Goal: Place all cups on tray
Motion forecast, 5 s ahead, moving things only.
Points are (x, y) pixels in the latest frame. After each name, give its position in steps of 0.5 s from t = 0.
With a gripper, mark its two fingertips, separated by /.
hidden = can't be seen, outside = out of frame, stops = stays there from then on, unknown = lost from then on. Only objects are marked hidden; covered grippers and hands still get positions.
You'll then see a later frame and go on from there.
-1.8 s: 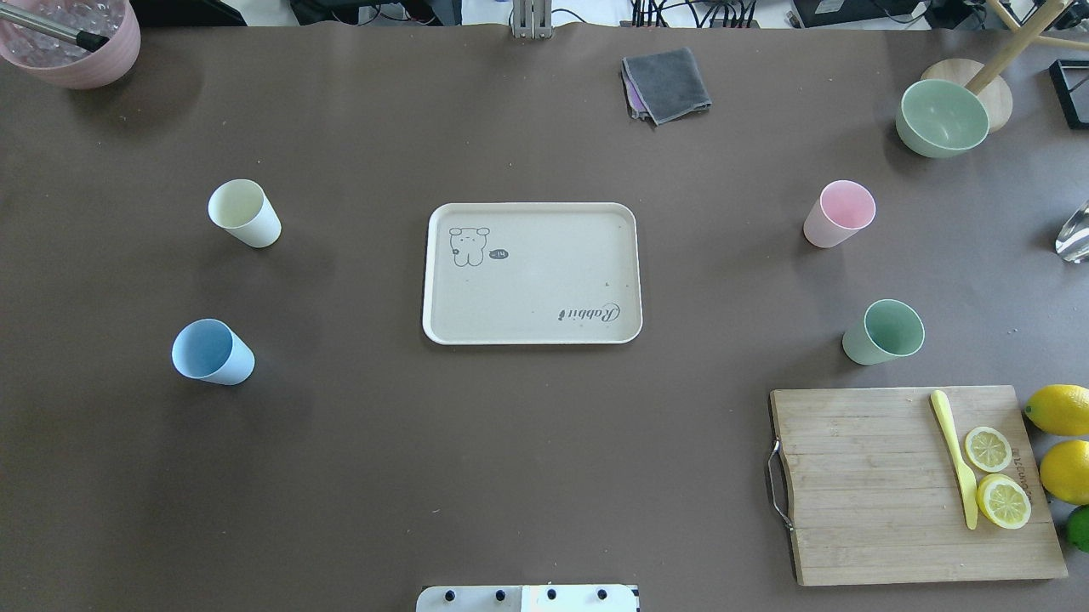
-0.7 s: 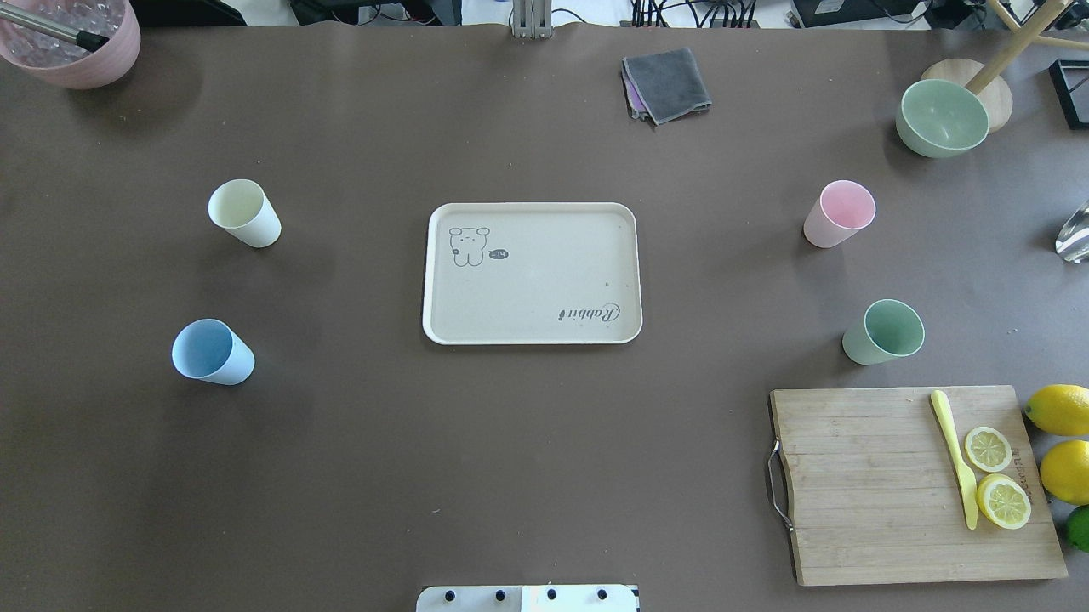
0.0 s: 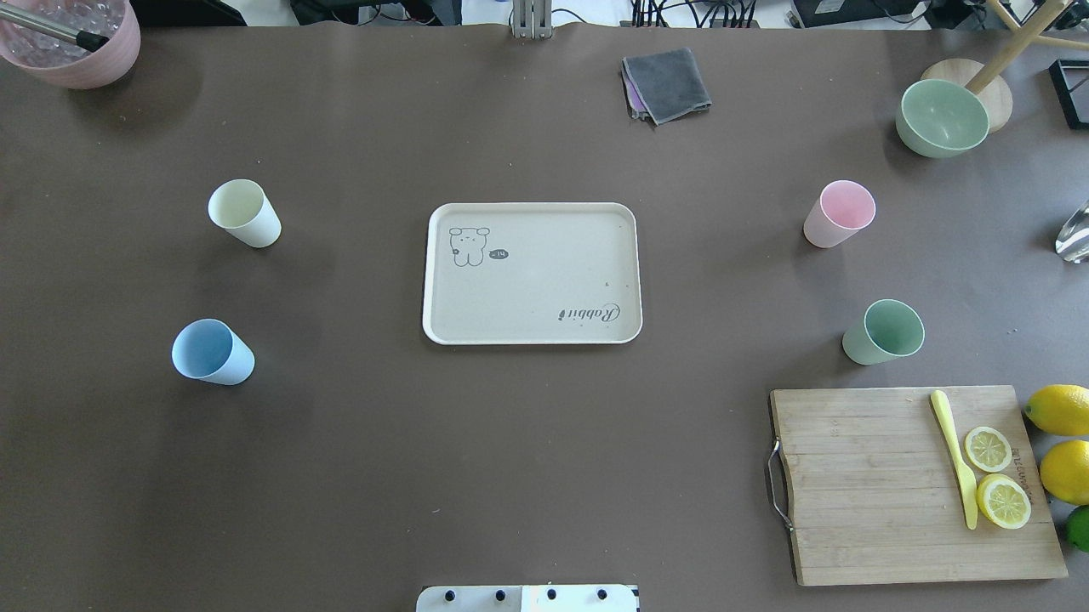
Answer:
green cup: (883, 333) (883, 333) (883, 333) (883, 333) (883, 333) (883, 333) (883, 333) (883, 333) (883, 333) (879, 327) (869, 303)
robot's left gripper: outside outside outside outside outside/(11, 187) outside/(28, 188) (10, 202)/(77, 201) (80, 240)/(145, 236) (109, 257)/(174, 252) (124, 270)/(188, 268) (125, 296)/(189, 295)
robot's right gripper: outside outside outside outside (1015, 234)/(1077, 232) (935, 283)/(999, 281) (900, 315)/(963, 313) (895, 326)/(958, 324) (891, 334)/(948, 332) (901, 338)/(906, 338) (894, 305)/(896, 305)

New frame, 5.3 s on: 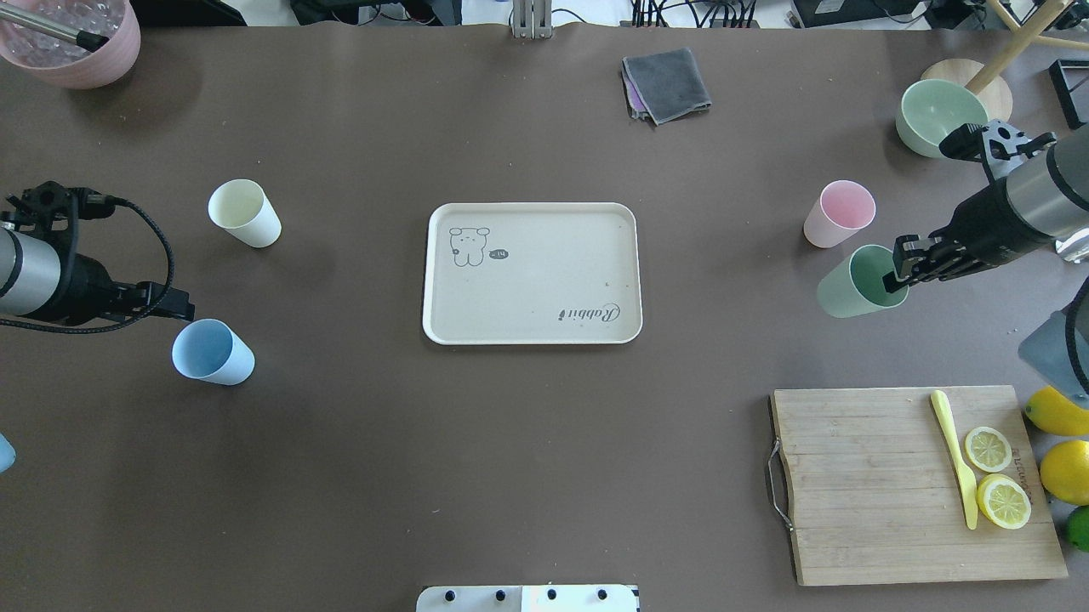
green cup: (863, 282) (817, 243) (778, 224) (725, 251) (667, 273) (618, 270) (591, 273) stops
blue cup: (213, 352) (213, 352) (214, 350) (232, 325) (274, 281) (330, 256) (392, 255) (445, 267) (476, 280) stops
robot's left gripper: (126, 313)/(190, 313) (134, 343)/(197, 345) (157, 357)/(197, 360) (193, 352)/(197, 352) (246, 284)/(248, 284) (295, 256)/(296, 255) (369, 262)/(370, 261) (423, 274)/(425, 274) (451, 283)/(453, 283) (449, 290)/(451, 289) (424, 284)/(468, 278)
robot's right gripper: (885, 285)/(887, 285) (841, 245)/(843, 246) (804, 228)/(806, 229) (759, 245)/(761, 245) (693, 275)/(695, 275) (638, 264)/(640, 264) (612, 276)/(616, 276) (594, 233)/(642, 242) (707, 148)/(768, 165) (838, 135)/(902, 145) (895, 166)/(959, 169)

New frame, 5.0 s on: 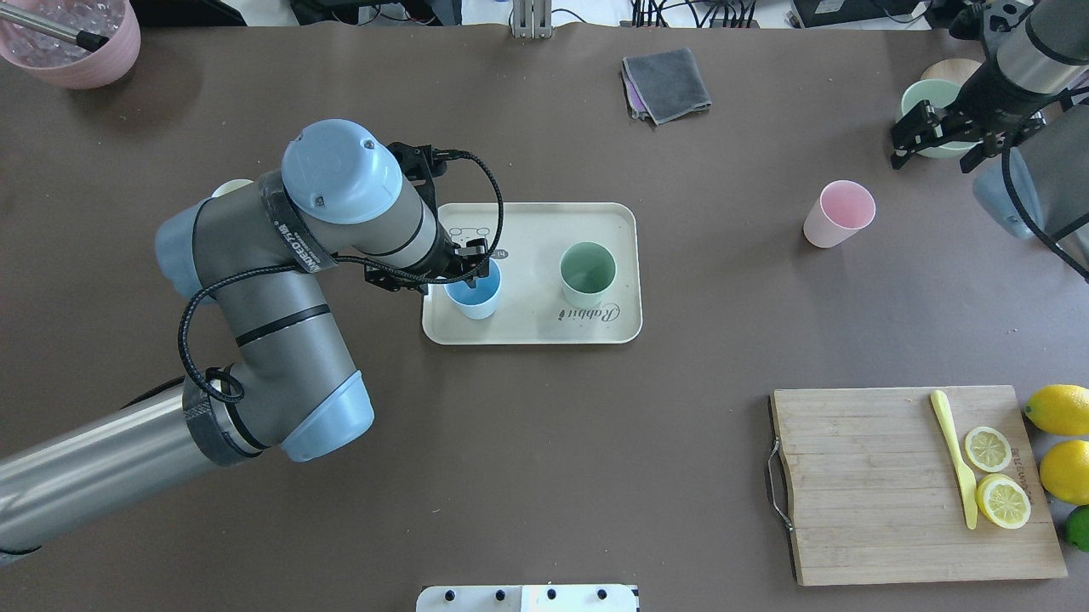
pink cup: (839, 214) (839, 214) (839, 214) (839, 214) (826, 196) (802, 159) (754, 140) (701, 146) (673, 165) (645, 185) (615, 203)
cream cup: (245, 212) hidden (245, 212) (245, 212) (245, 212) (245, 212) (245, 212) (260, 206) (301, 189) (342, 172) (412, 193)
robot's left gripper: (426, 285)/(469, 279) (375, 255)/(445, 248) (312, 227)/(385, 225) (202, 171)/(279, 178) (125, 143)/(199, 158) (114, 151)/(182, 166) (161, 186)/(222, 195) (188, 212)/(240, 219) (236, 205)/(239, 205) (309, 169)/(311, 169) (391, 196)/(392, 195)
robot's right gripper: (895, 165)/(959, 168) (859, 189)/(921, 192) (849, 204)/(908, 206) (850, 215)/(877, 215) (841, 208)/(843, 208) (819, 164)/(821, 164) (772, 146)/(775, 146) (711, 148)/(714, 148) (687, 155)/(689, 156) (663, 187)/(665, 187) (635, 206)/(637, 207)

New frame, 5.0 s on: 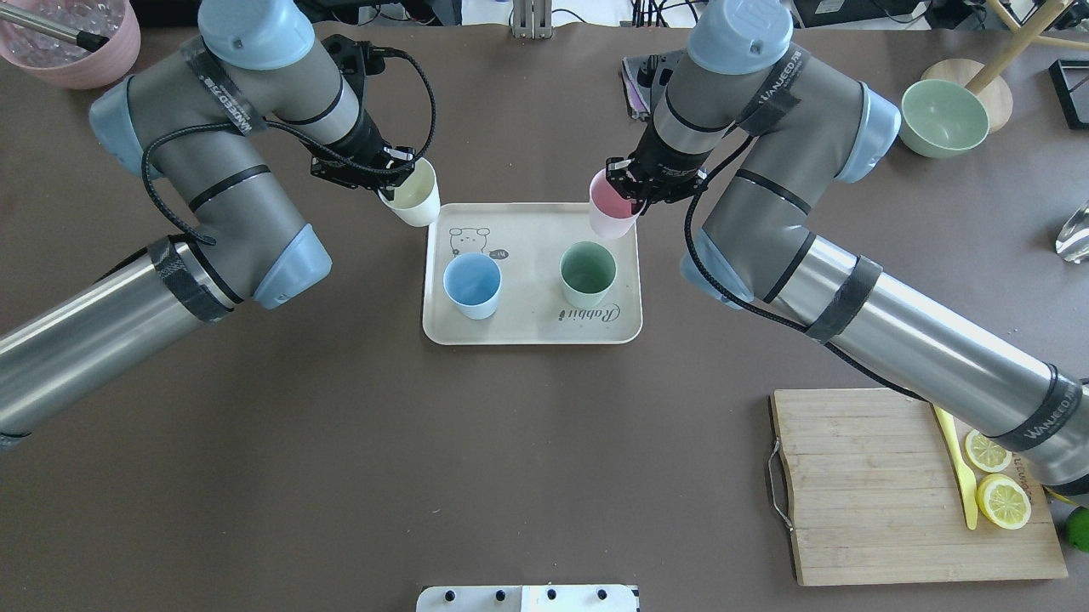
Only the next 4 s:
pink cup: (616, 202) (587, 212) stops
cream cup: (410, 192) (452, 218) (464, 232) stops
robot's left gripper: (389, 195)/(390, 195) (428, 220)/(430, 220) (441, 234)/(443, 234) (439, 234)/(448, 234) (374, 180)/(436, 181) (177, 101)/(246, 111) outside/(44, 106) outside outside
robot's right gripper: (636, 206)/(639, 207) (607, 214)/(609, 214) (587, 199)/(614, 203) (619, 135)/(680, 148) (776, 113)/(836, 116) (895, 123)/(957, 125) (1006, 152)/(1075, 152) outside outside

